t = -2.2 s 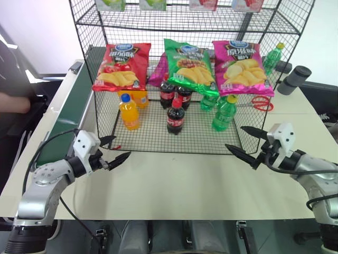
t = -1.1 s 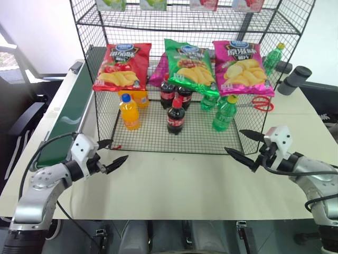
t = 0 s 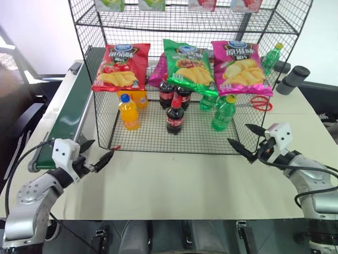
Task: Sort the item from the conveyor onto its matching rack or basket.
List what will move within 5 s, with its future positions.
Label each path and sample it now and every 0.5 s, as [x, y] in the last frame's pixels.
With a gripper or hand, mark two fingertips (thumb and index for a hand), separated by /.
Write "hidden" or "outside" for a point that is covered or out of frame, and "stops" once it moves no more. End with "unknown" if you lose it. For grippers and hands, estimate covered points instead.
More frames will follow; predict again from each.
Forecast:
cola bottle with red cap: [175, 117] [175, 117] [168, 126] [75, 75] [54, 38] [84, 43] [87, 49] [83, 55] [78, 62] [74, 69] [69, 77]
left gripper: [96, 140]/[115, 150] [90, 139]/[111, 149] [92, 135]/[113, 145] [99, 133]/[119, 143] [102, 131]/[121, 140] [95, 131]/[115, 138] [66, 131]/[89, 132] [48, 130]/[73, 128] [48, 130]/[73, 127] [51, 130]/[75, 127] [53, 130]/[77, 127]
right gripper: [227, 138]/[245, 124] [226, 137]/[244, 124] [227, 139]/[244, 126] [225, 140]/[243, 127] [216, 141]/[232, 128] [206, 141]/[223, 127] [196, 139]/[212, 125] [189, 139]/[205, 124] [187, 140]/[202, 125] [185, 141]/[200, 126] [182, 141]/[198, 126]
human hand: outside [174, 105]/[184, 106] [162, 109]/[172, 105] [63, 49]/[75, 45] [41, 19]/[51, 15] [70, 28]/[83, 23] outside outside outside outside outside

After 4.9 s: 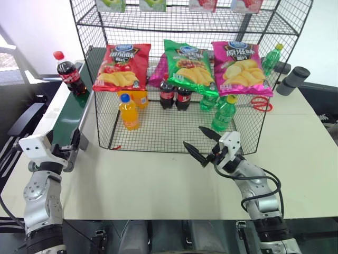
cola bottle with red cap: [70, 75] [65, 85] [59, 96] [53, 108] [44, 108] [36, 108] [53, 106] [132, 142] [159, 144] [164, 144] [168, 137]
left gripper: [53, 130]/[77, 128] [52, 129]/[76, 127] [47, 130]/[72, 127] [41, 129]/[67, 126] [36, 122]/[62, 119] [31, 115]/[57, 113] [51, 108]/[75, 108] [135, 139]/[146, 154] [162, 139]/[168, 162] [166, 139]/[170, 162] [154, 135]/[164, 158]
right gripper: [183, 141]/[199, 126] [181, 141]/[197, 126] [180, 141]/[196, 125] [178, 141]/[194, 125] [178, 140]/[193, 125] [177, 140]/[191, 124] [173, 138]/[185, 121] [163, 146]/[170, 124] [154, 155]/[160, 133] [153, 151]/[162, 135] [156, 141]/[169, 128]

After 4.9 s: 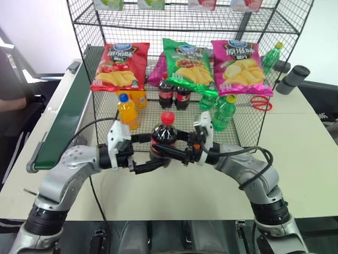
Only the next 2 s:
cola bottle with red cap: [164, 140] [184, 122] [182, 120] [181, 118] [180, 116]
left gripper: [162, 135]/[170, 160] [124, 134]/[139, 151] [124, 134]/[140, 149] [124, 133]/[141, 147] [120, 135]/[138, 148]
right gripper: [152, 146]/[163, 131] [172, 122]/[191, 115] [177, 122]/[195, 114] [182, 123]/[199, 112] [194, 128]/[211, 114]

